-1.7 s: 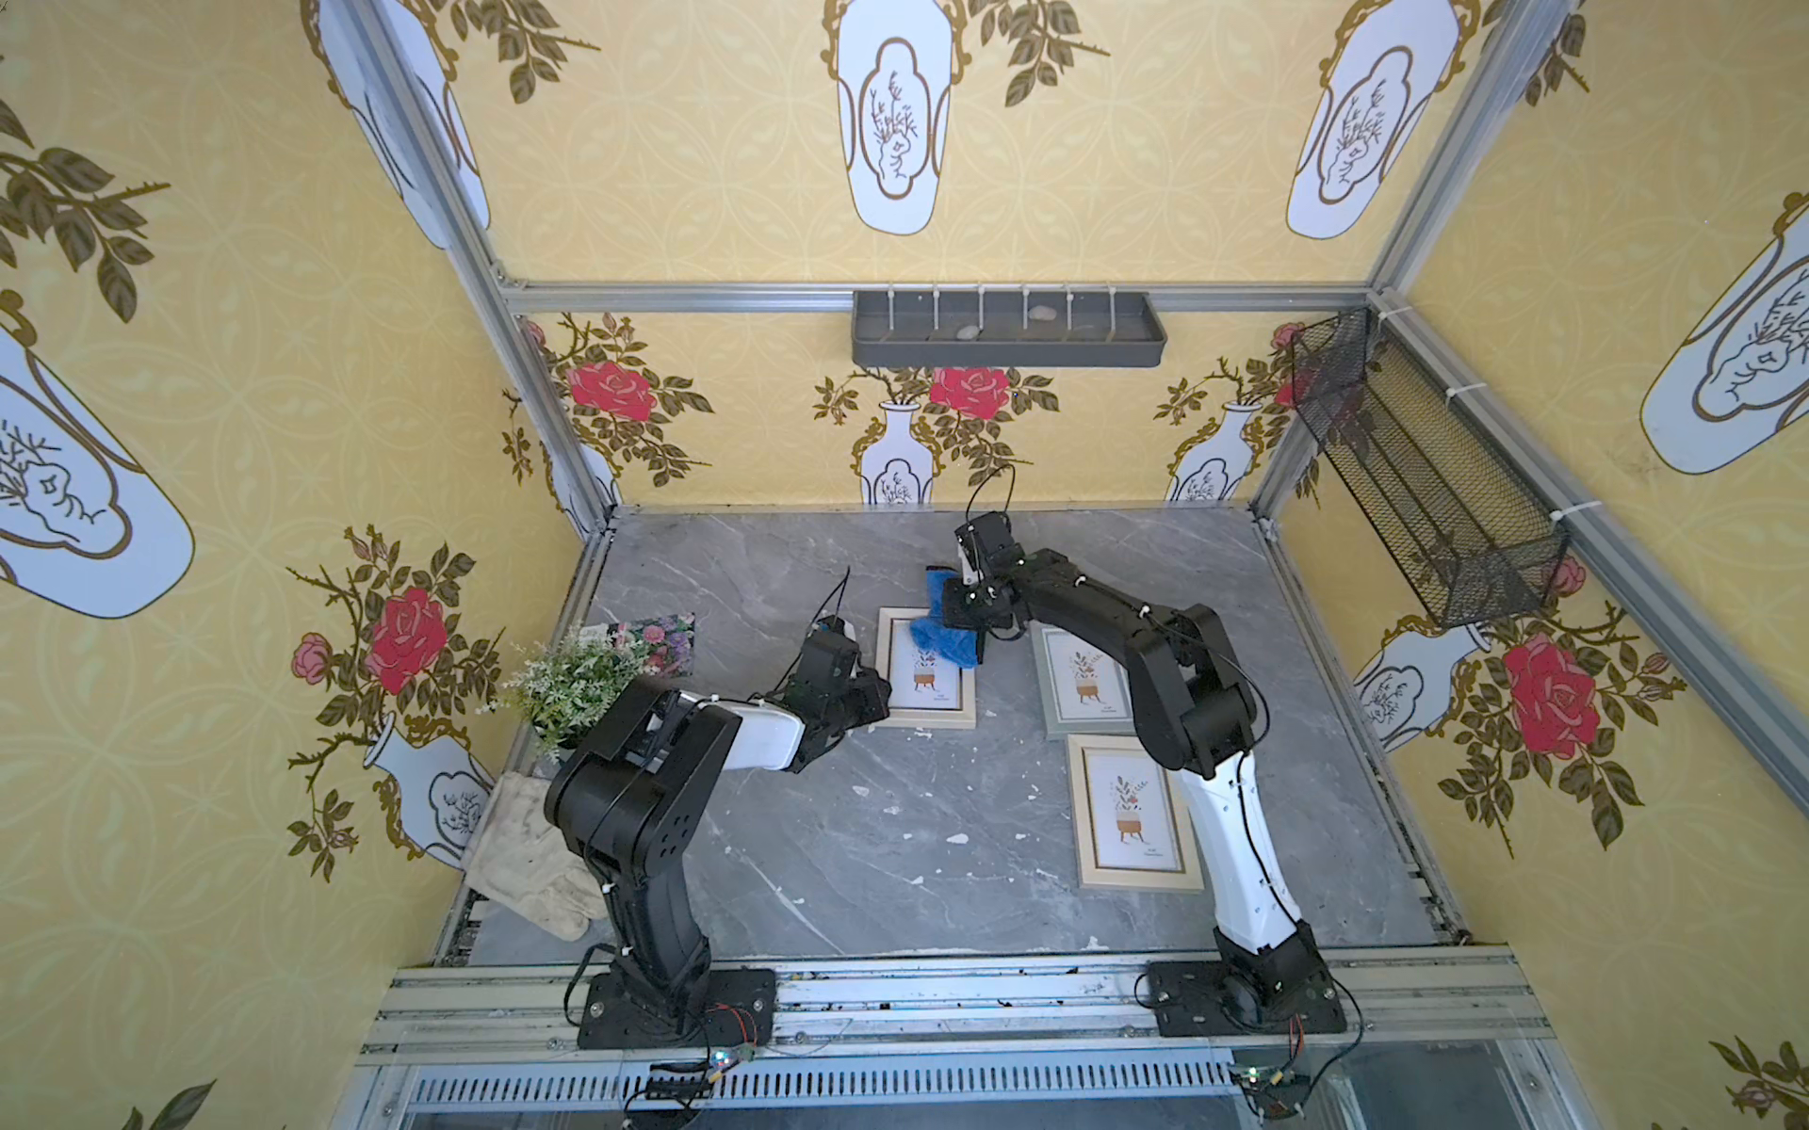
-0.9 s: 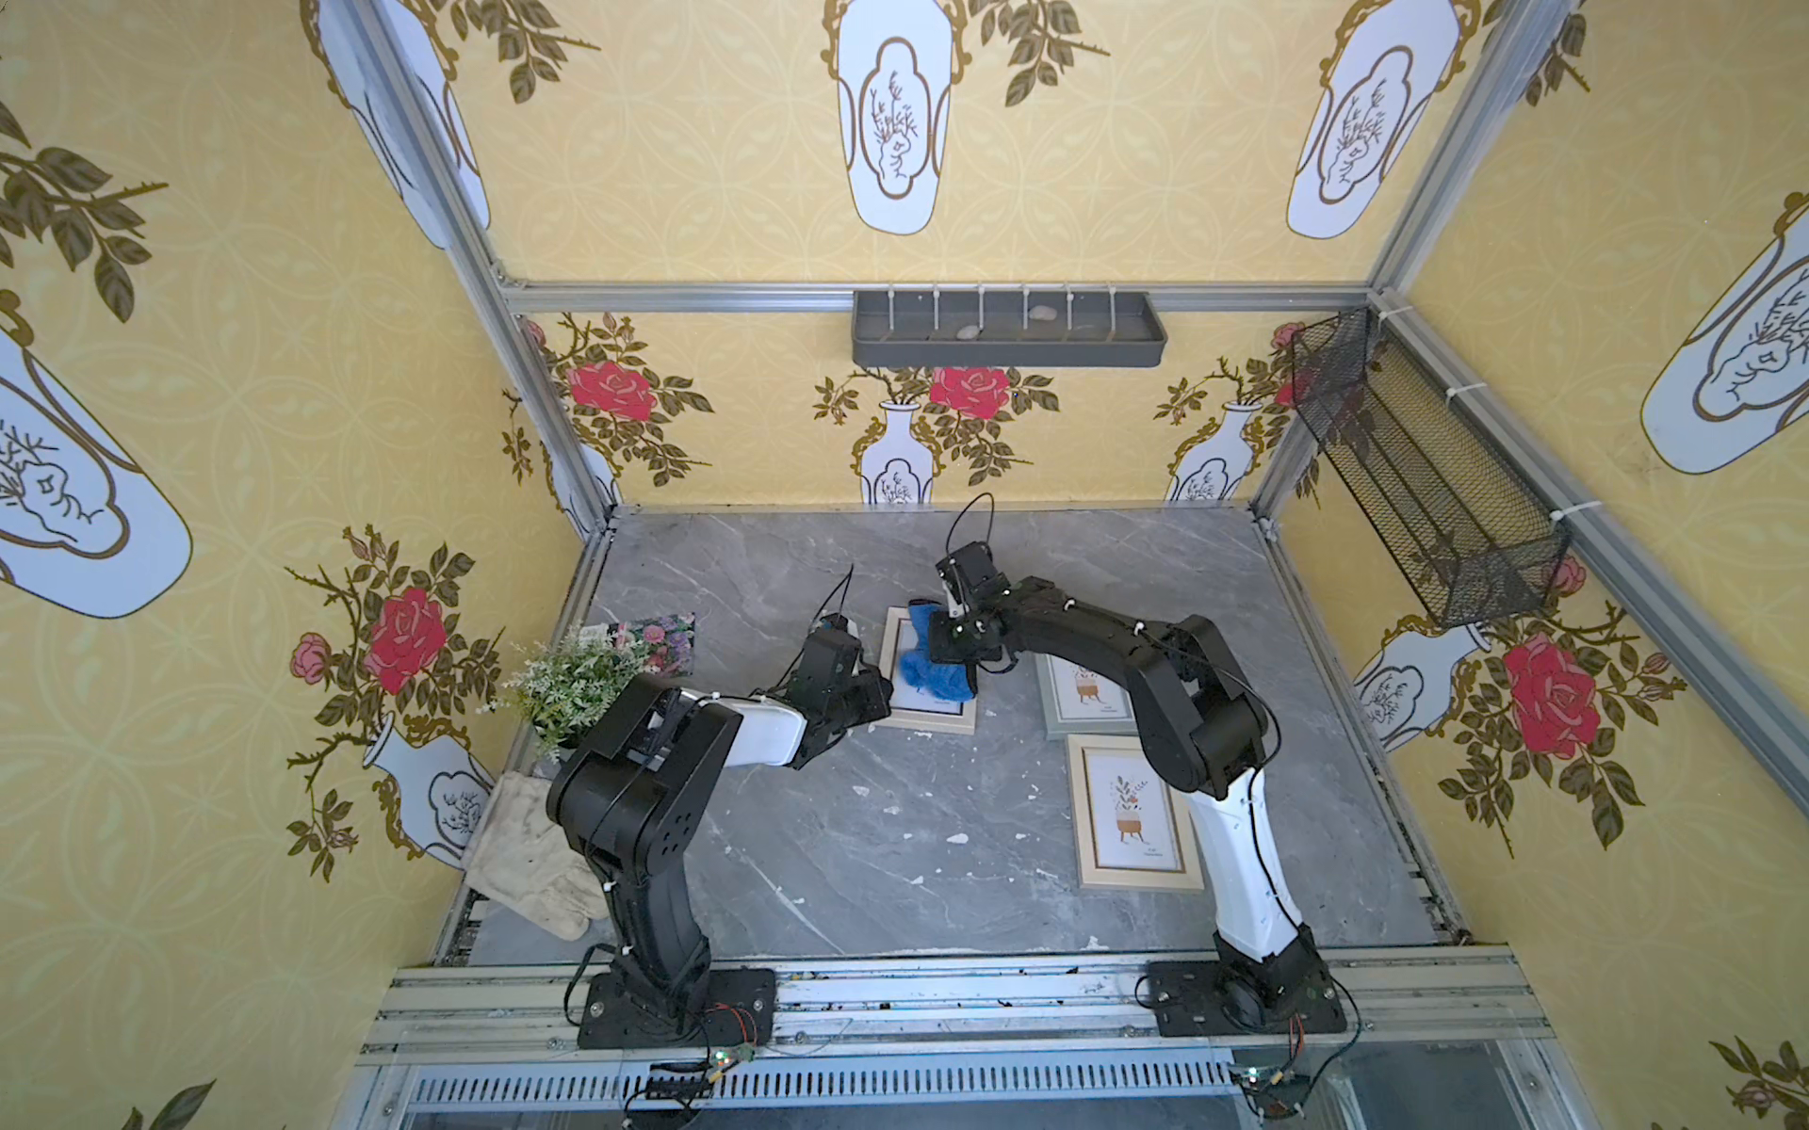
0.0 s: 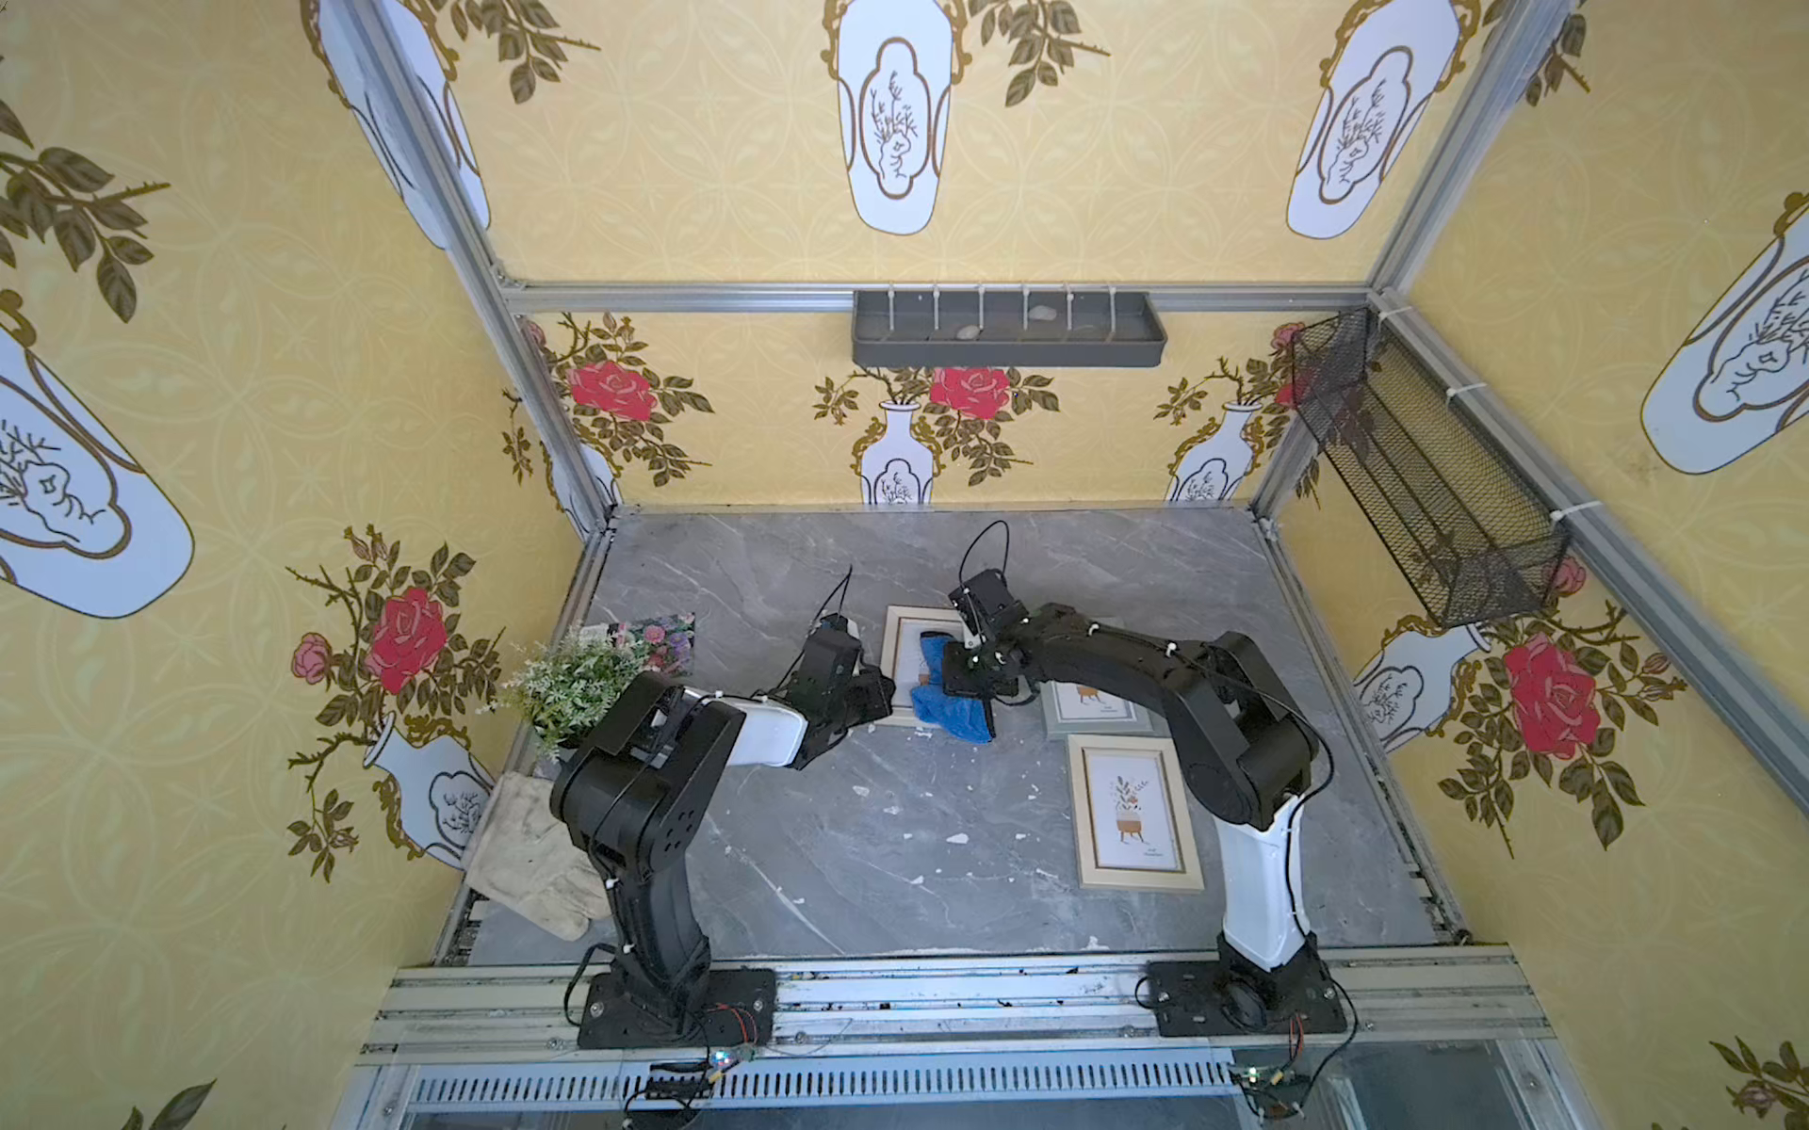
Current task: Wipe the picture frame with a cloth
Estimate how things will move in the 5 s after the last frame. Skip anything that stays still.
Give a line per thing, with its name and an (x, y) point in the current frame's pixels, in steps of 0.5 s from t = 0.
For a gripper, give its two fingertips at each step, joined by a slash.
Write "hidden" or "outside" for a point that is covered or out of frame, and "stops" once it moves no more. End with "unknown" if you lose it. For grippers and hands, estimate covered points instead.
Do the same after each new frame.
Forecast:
blue cloth: (953, 695) (945, 703) (965, 707) (955, 711) (941, 715) (931, 714) (935, 696) (939, 678) (929, 675) (925, 658) (927, 645)
robot's right gripper: (950, 686)/(953, 686) (940, 695)/(943, 695) (921, 704)/(924, 704) (931, 704)/(935, 704) (960, 706)/(963, 706) (945, 704)/(948, 704) (919, 701)/(922, 701) (919, 686)/(922, 685) (918, 675)/(921, 675) (915, 670)/(918, 670) (923, 641)/(926, 641)

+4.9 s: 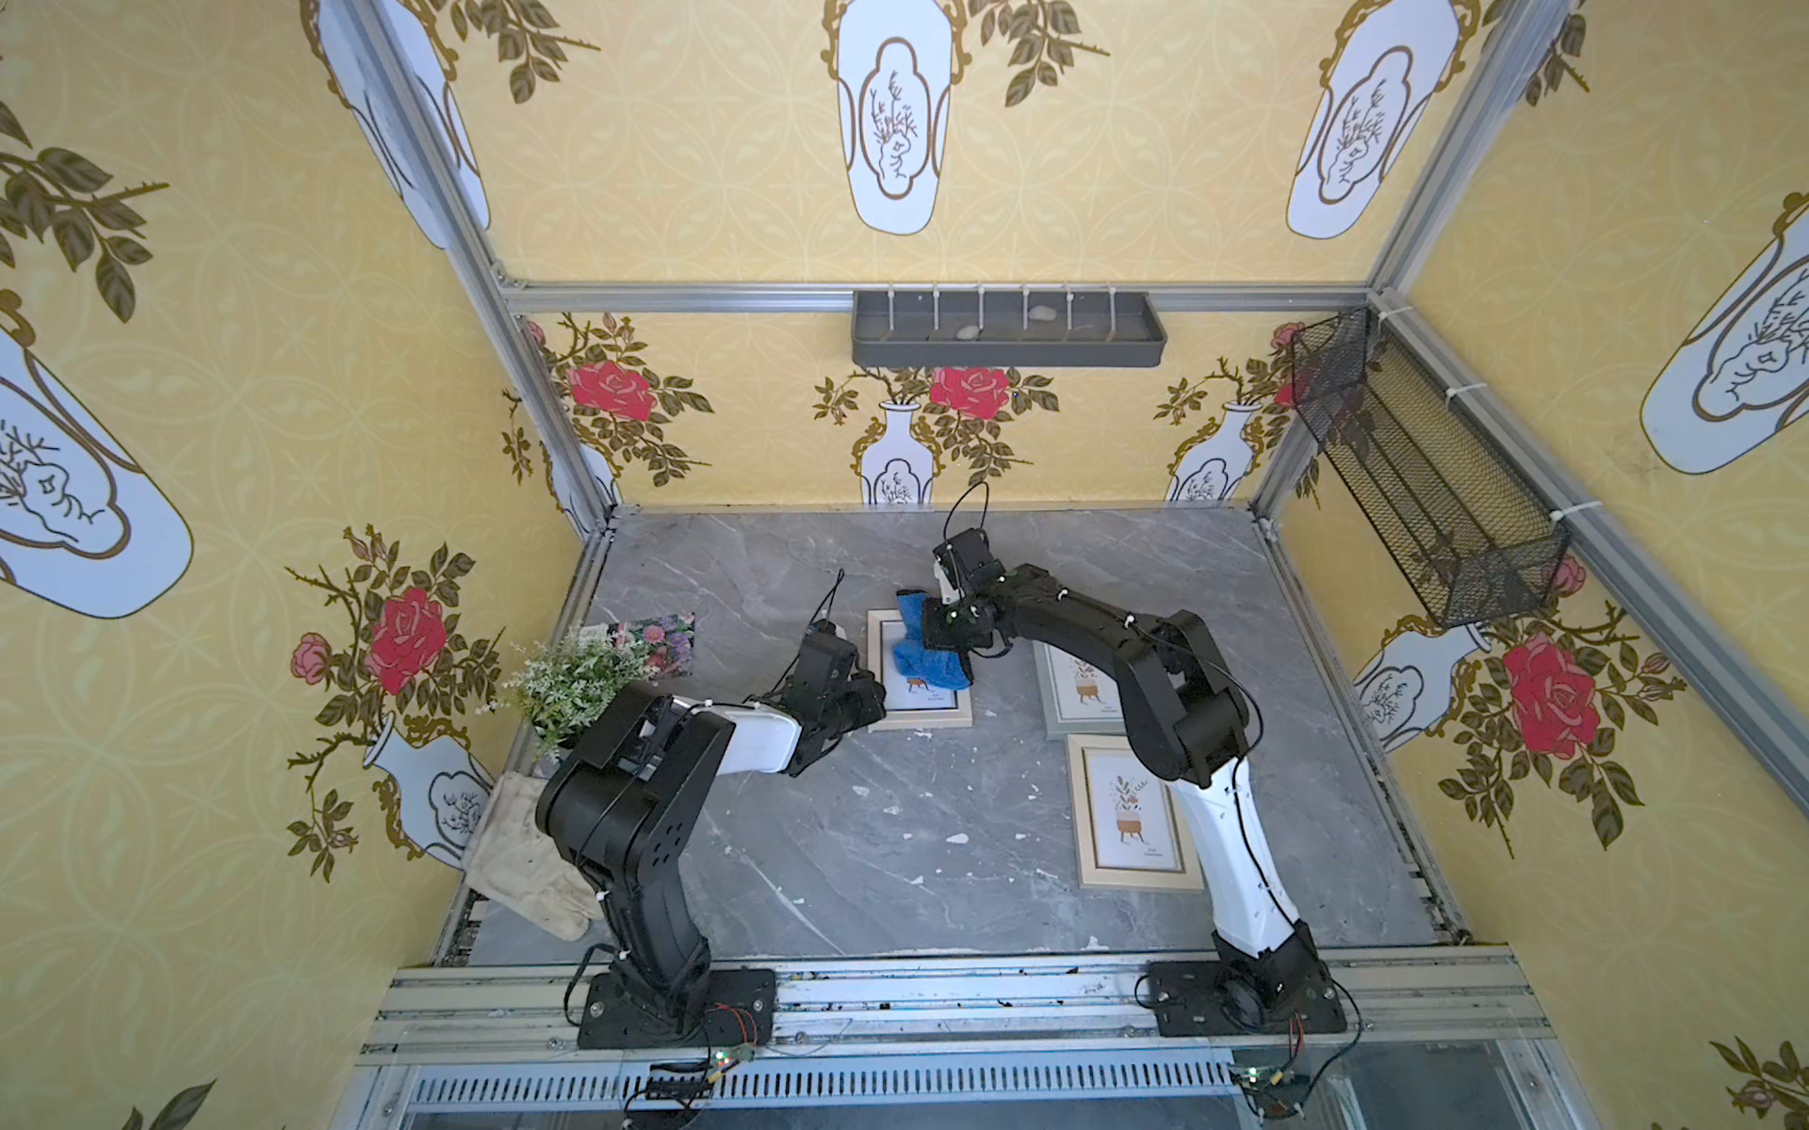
blue cloth: (930, 644) (913, 647) (945, 646) (970, 674) (954, 699) (949, 712) (959, 712) (965, 699) (951, 684) (924, 673) (901, 670)
robot's left gripper: (866, 706)/(879, 701) (866, 706)/(879, 701) (866, 705)/(878, 701) (867, 704)/(879, 700) (862, 712)/(876, 707) (862, 714)/(875, 710) (863, 714)/(876, 710) (844, 719)/(876, 709) (849, 700)/(903, 699) (895, 695)/(942, 711) (903, 690)/(927, 695)
robot's right gripper: (924, 637)/(927, 637) (912, 639)/(914, 639) (954, 629)/(957, 629) (944, 678)/(946, 678) (957, 675)/(960, 675) (960, 697)/(963, 697) (937, 706)/(940, 706) (965, 681)/(968, 681) (948, 670)/(951, 670) (910, 662)/(912, 662) (889, 667)/(894, 667)

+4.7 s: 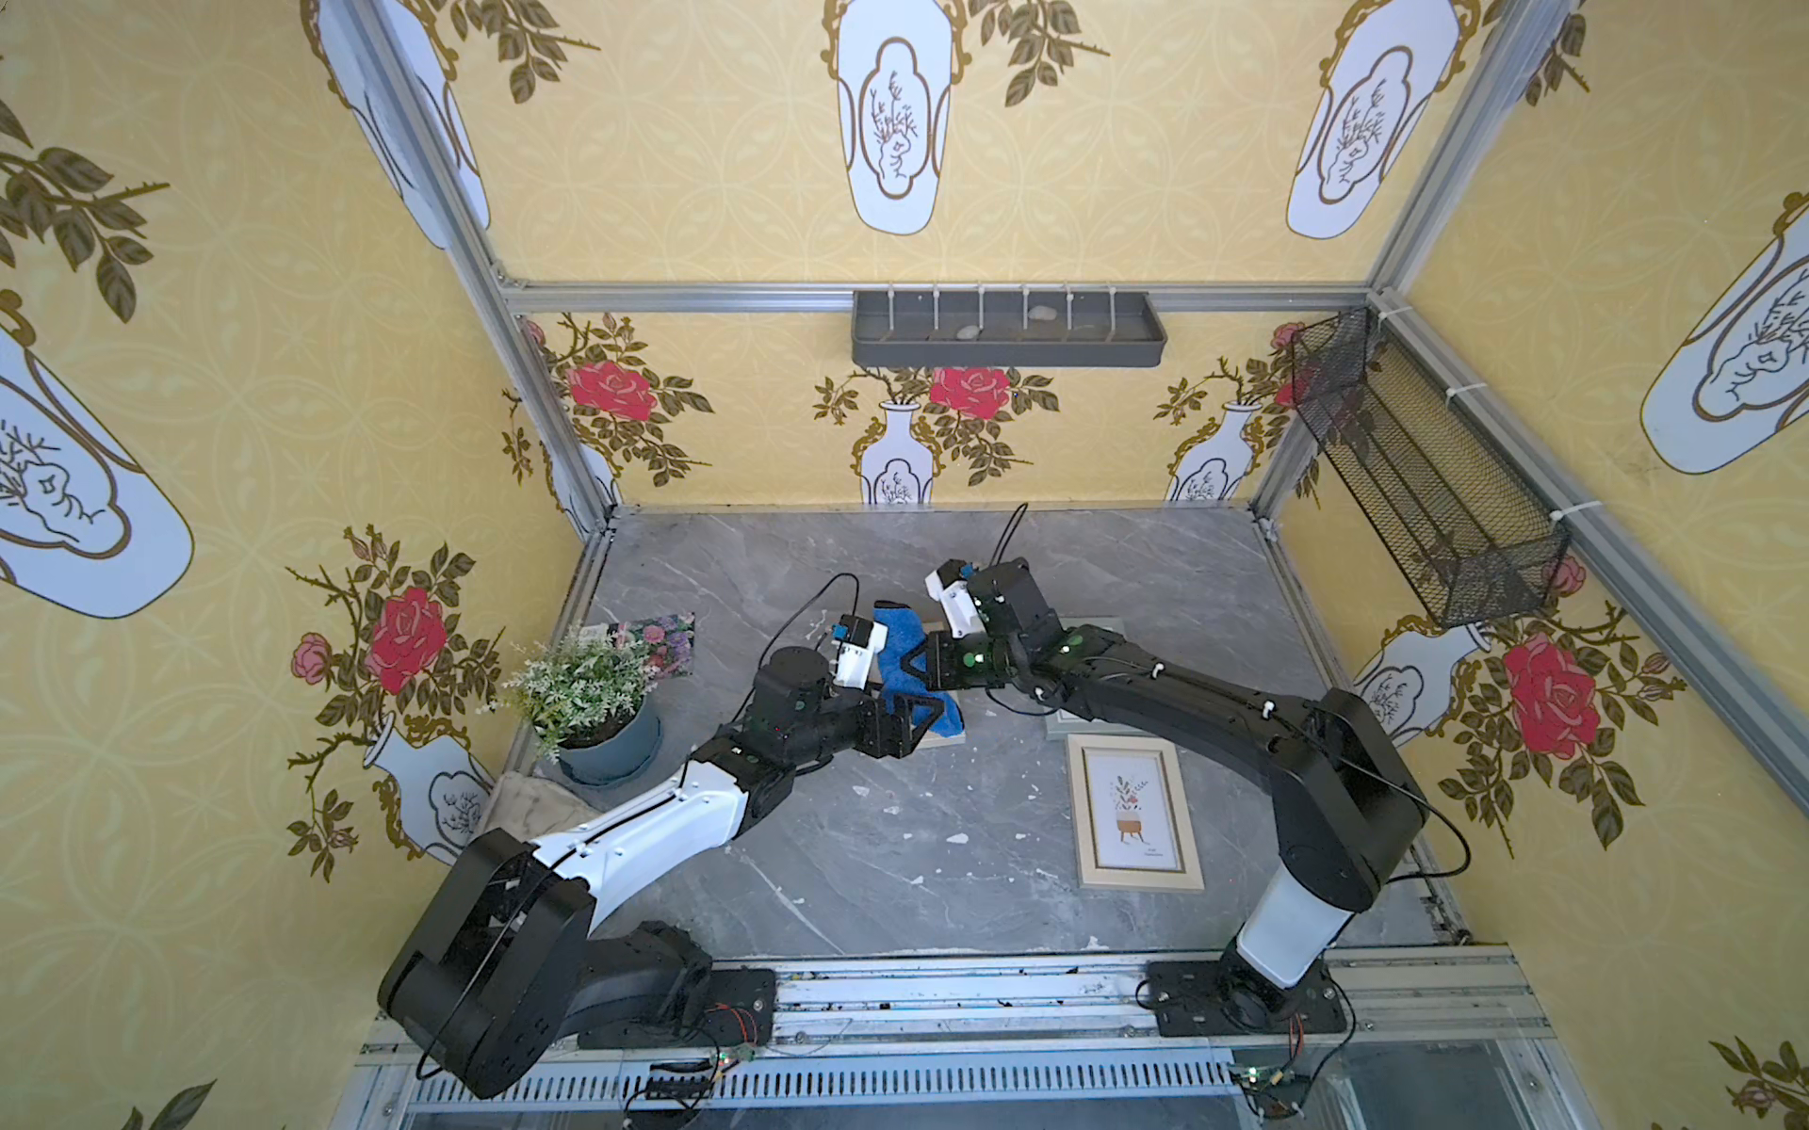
blue cloth: (913, 670) (893, 670) (861, 662) (885, 639) (893, 627) (873, 627) (865, 626) (879, 624) (892, 624) (871, 624) (873, 676)
robot's left gripper: (900, 692)/(942, 706) (906, 692)/(909, 693) (865, 682)/(870, 682) (882, 652)/(887, 652) (897, 641)/(902, 640) (914, 638)/(919, 638) (908, 637)/(913, 636) (890, 633)/(895, 632) (875, 631)/(880, 630) (880, 632)/(885, 631) (874, 702)/(880, 701)
robot's right gripper: (901, 662)/(904, 662) (881, 663)/(909, 663) (939, 673)/(982, 678) (929, 705)/(958, 703) (923, 706)/(936, 705) stops

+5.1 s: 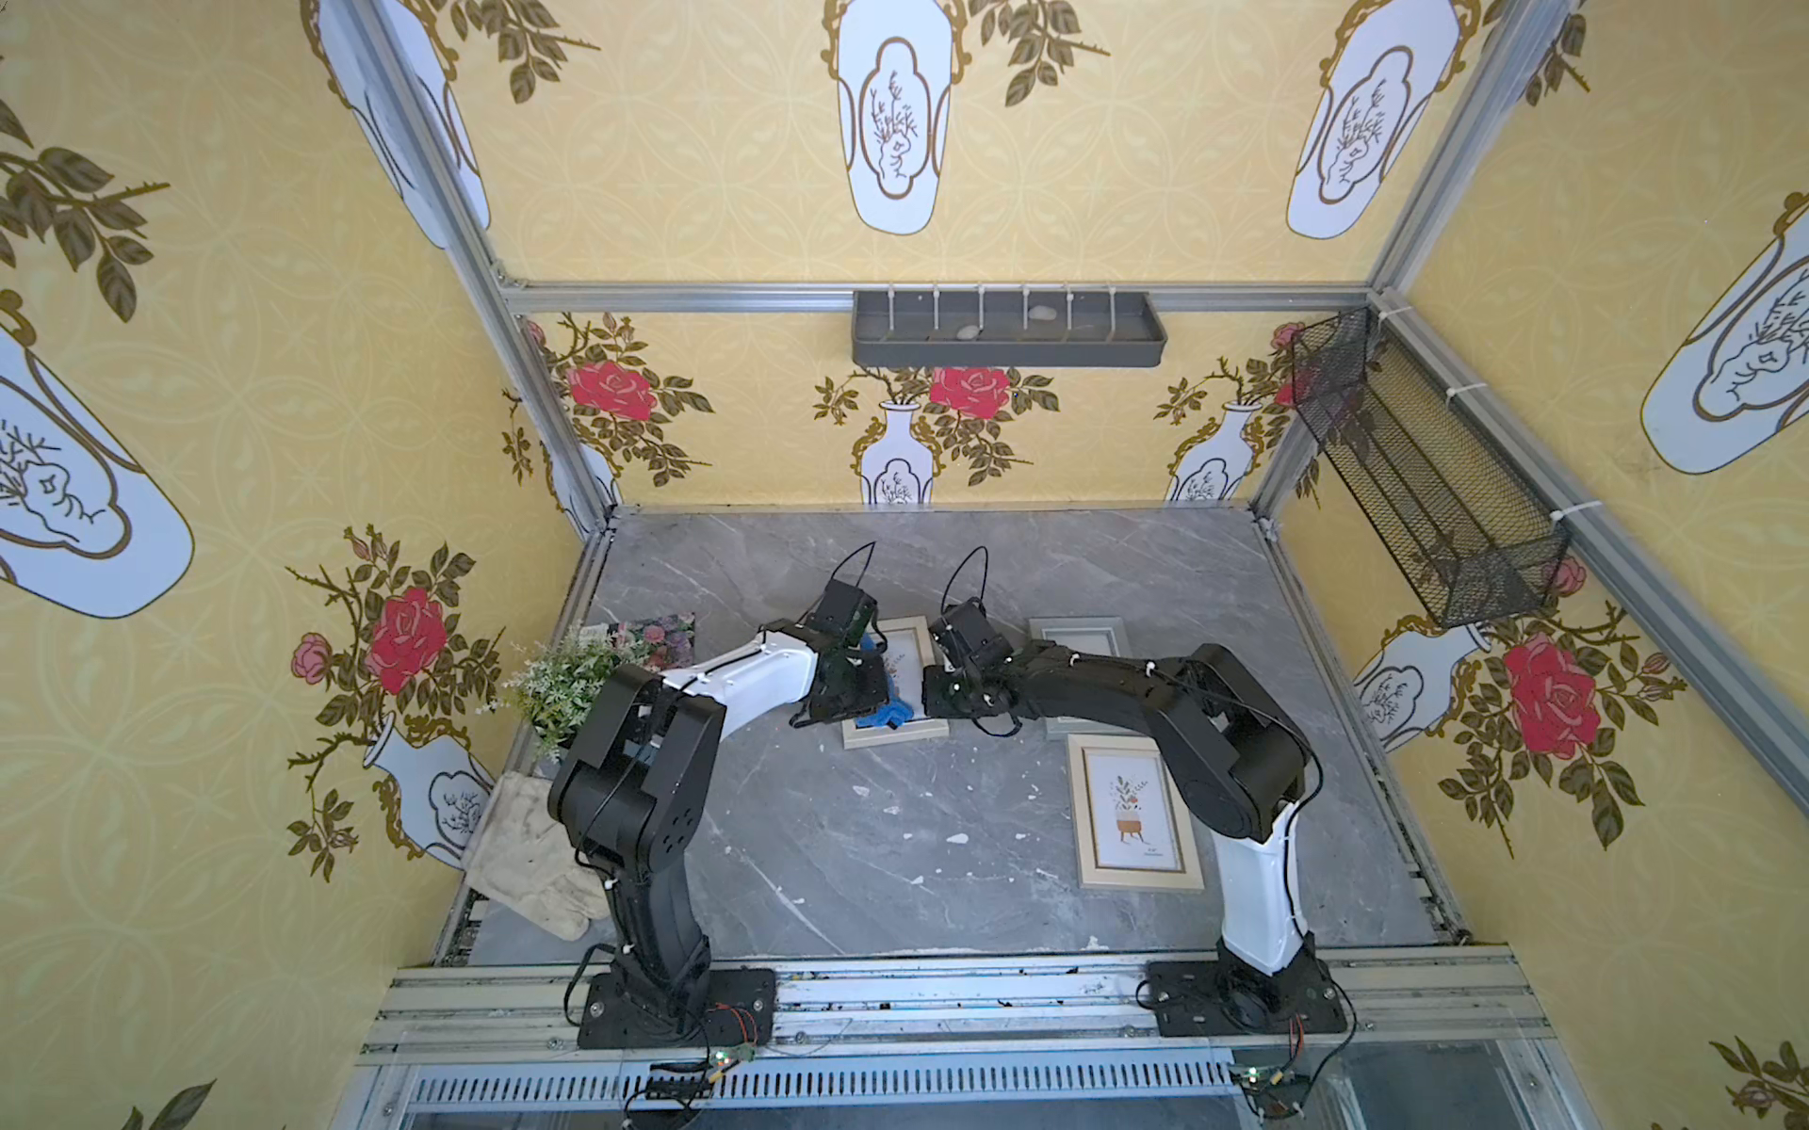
blue cloth: (873, 686) (870, 658) (866, 630) (868, 627) (872, 642) (881, 667) (891, 675) (897, 682) (890, 689) (883, 696) (874, 701)
robot's left gripper: (868, 704)/(874, 703) (860, 670)/(865, 669) (858, 660)/(863, 659) (871, 713)/(877, 712) (862, 652)/(867, 651) (876, 699)/(882, 698) (882, 660)/(887, 658) (896, 710)/(901, 708) (871, 721)/(876, 719) (877, 720)/(883, 718) (890, 722)/(895, 720)

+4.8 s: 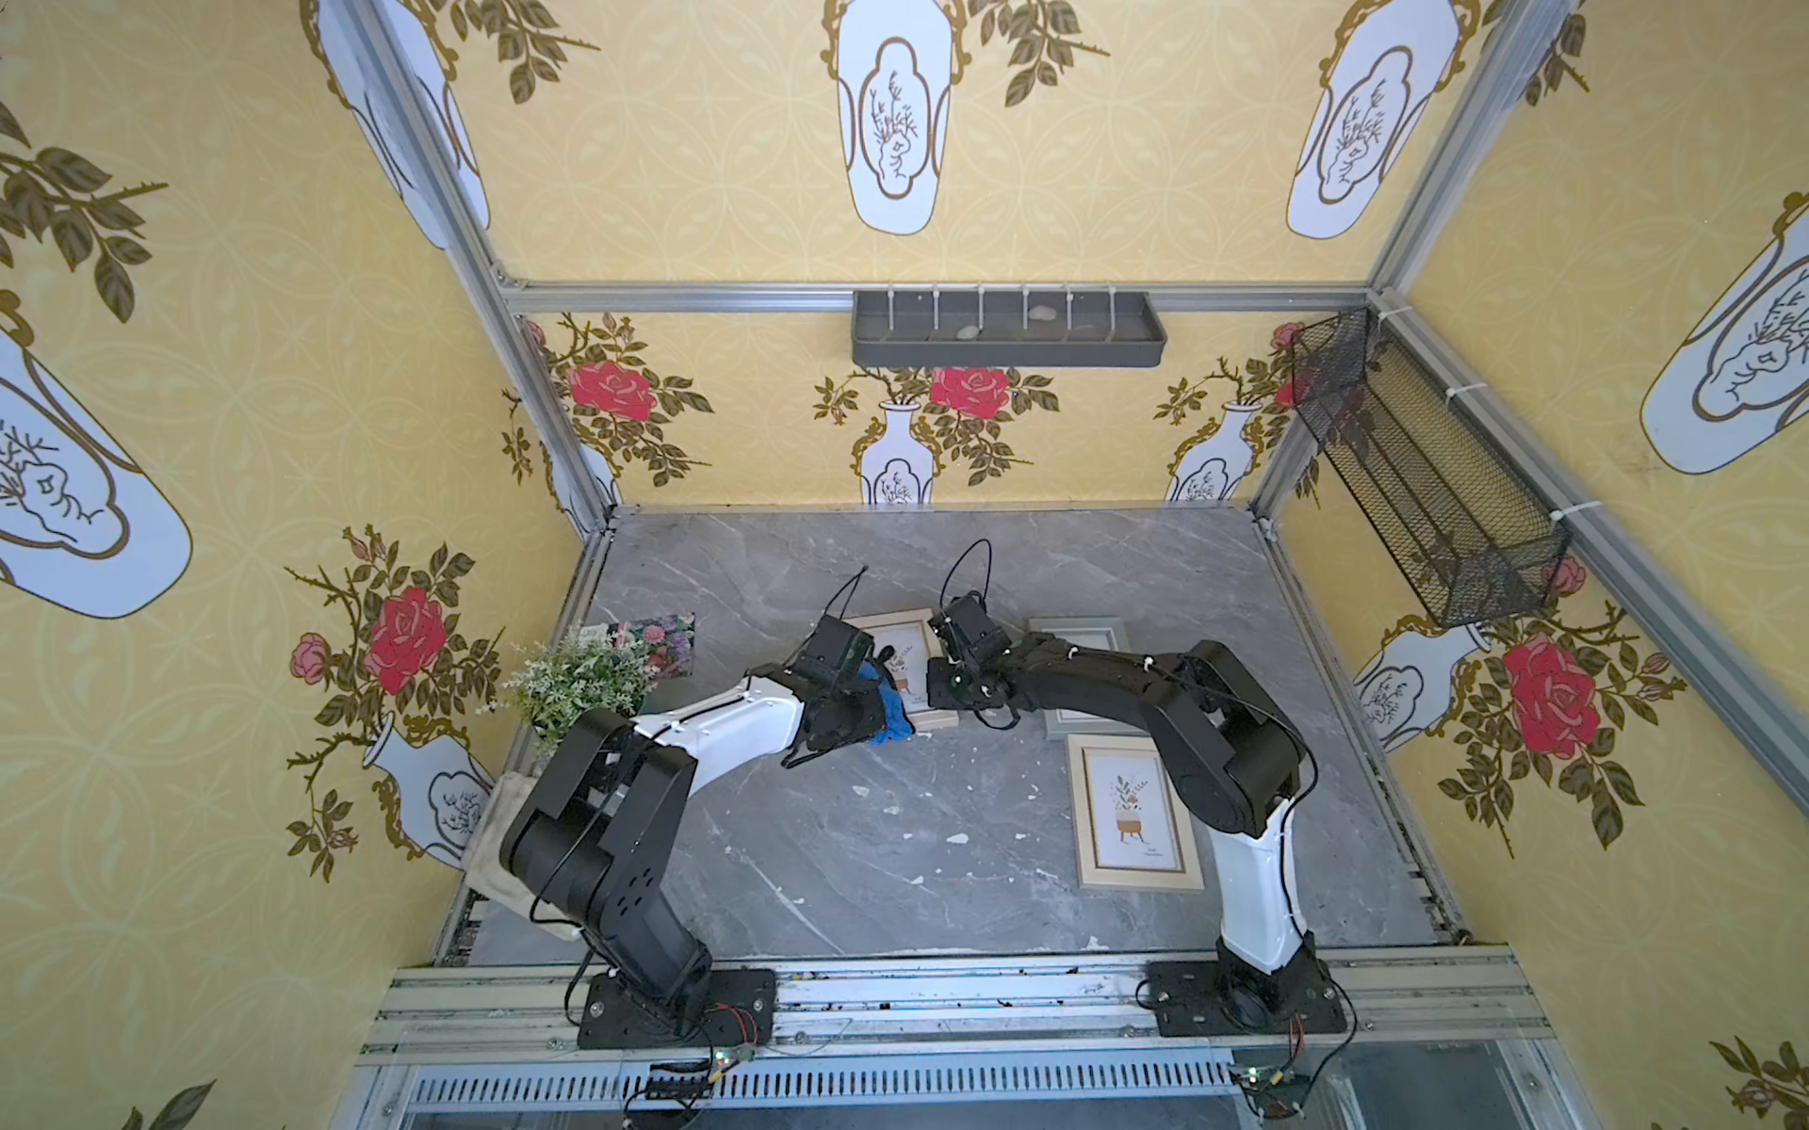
blue cloth: (879, 701) (867, 701) (865, 698) (877, 685) (869, 675) (844, 664) (859, 667) (806, 672) (850, 665) (857, 621) (871, 636)
robot's left gripper: (869, 726)/(874, 724) (851, 728)/(857, 726) (866, 716)/(872, 714) (877, 683)/(883, 681) (853, 701)/(858, 699) (840, 659)/(845, 657) (861, 697)/(866, 695) (800, 672)/(806, 670) (865, 670)/(871, 669) (821, 641)/(826, 639) (881, 633)/(887, 631)

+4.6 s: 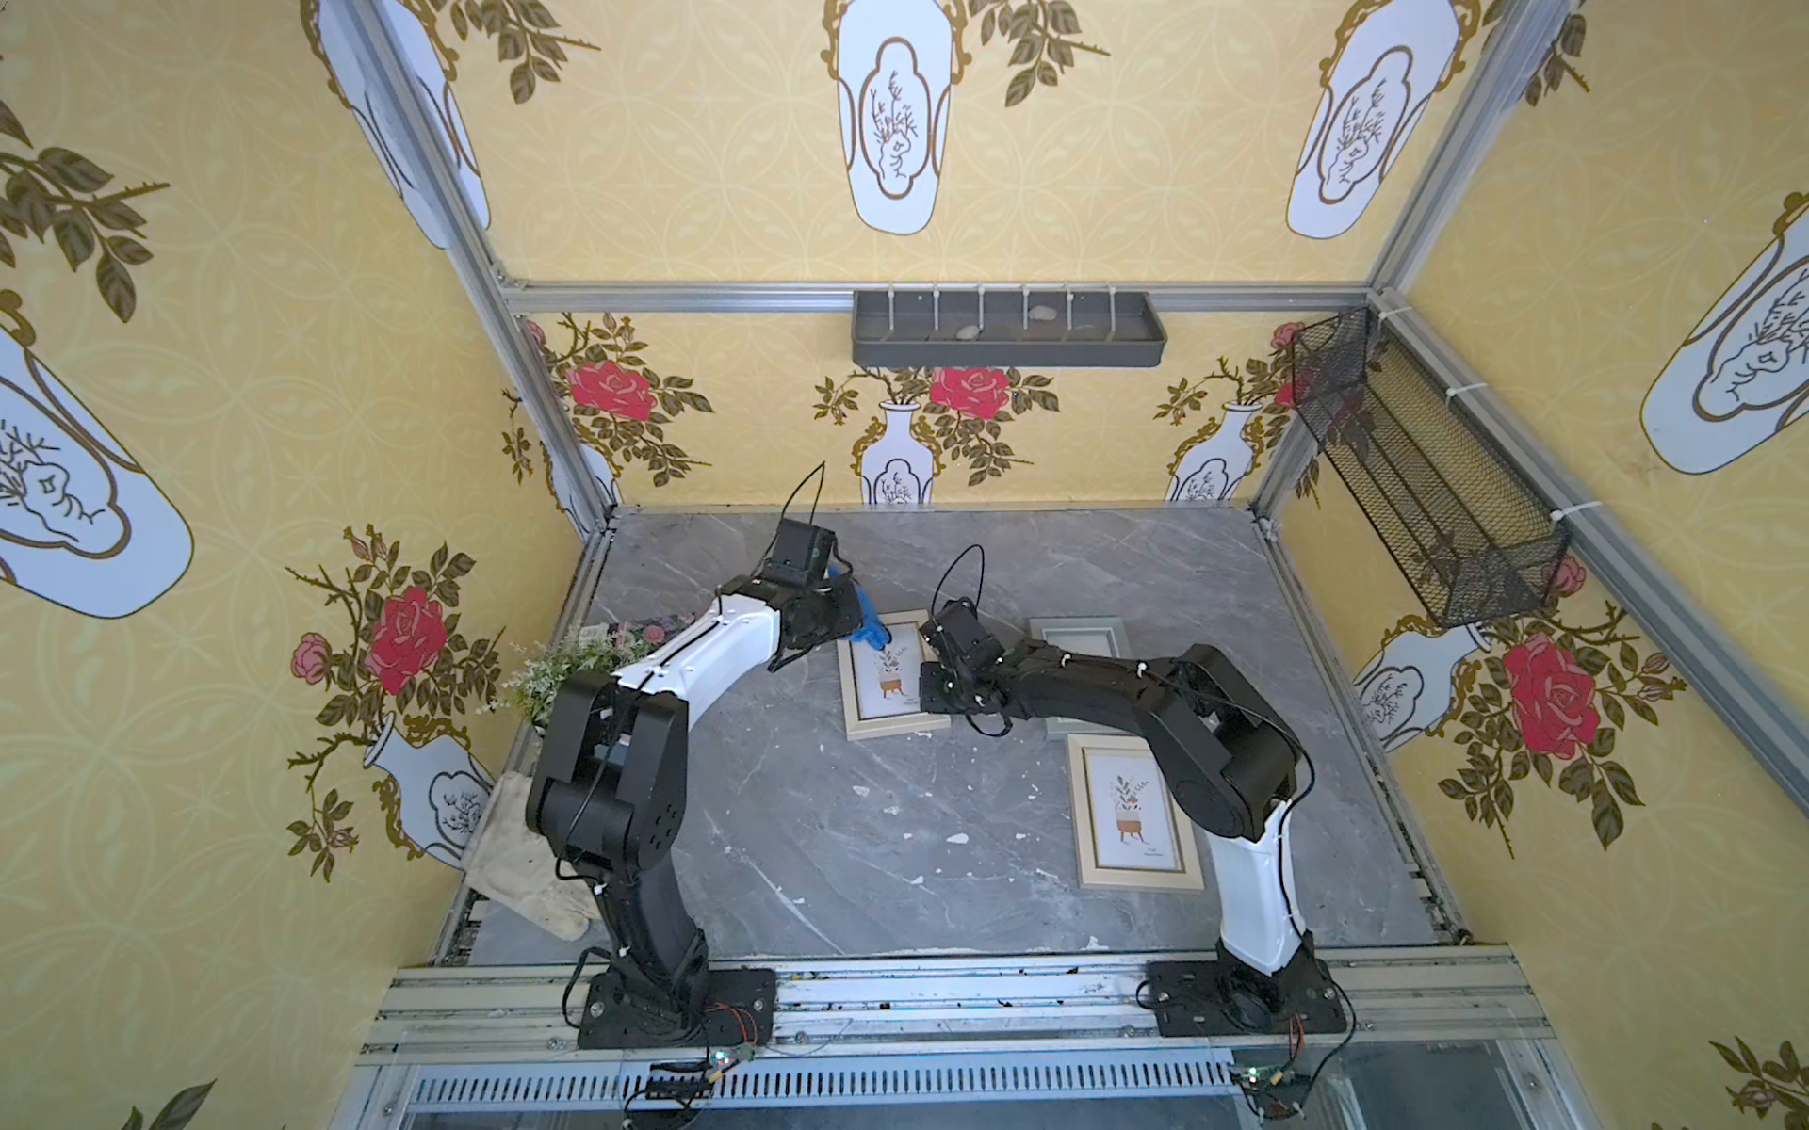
blue cloth: (856, 610) (874, 642) (892, 674) (866, 689) (834, 680) (836, 664) (861, 660) (908, 663) (932, 664) (930, 664) (947, 665)
light wooden picture frame: (893, 675) (893, 675) (893, 675) (902, 663) (936, 624) (967, 590) stops
robot's left gripper: (843, 618)/(849, 616) (859, 647)/(864, 645) (877, 672)/(883, 671) (865, 716)/(870, 714) (823, 685)/(829, 684) (836, 686)/(841, 686) (873, 685)/(878, 685) (923, 682)/(927, 684) (946, 683)/(951, 685) stops
robot's right gripper: (929, 693)/(940, 693) (929, 693)/(940, 693) (927, 693)/(938, 693) (929, 693)/(940, 693) (971, 644)/(981, 646) (1006, 601)/(1024, 606) (985, 595)/(1024, 603) (941, 633)/(984, 642) (923, 648)/(962, 655) (926, 646)/(975, 653) (926, 660)/(942, 662)

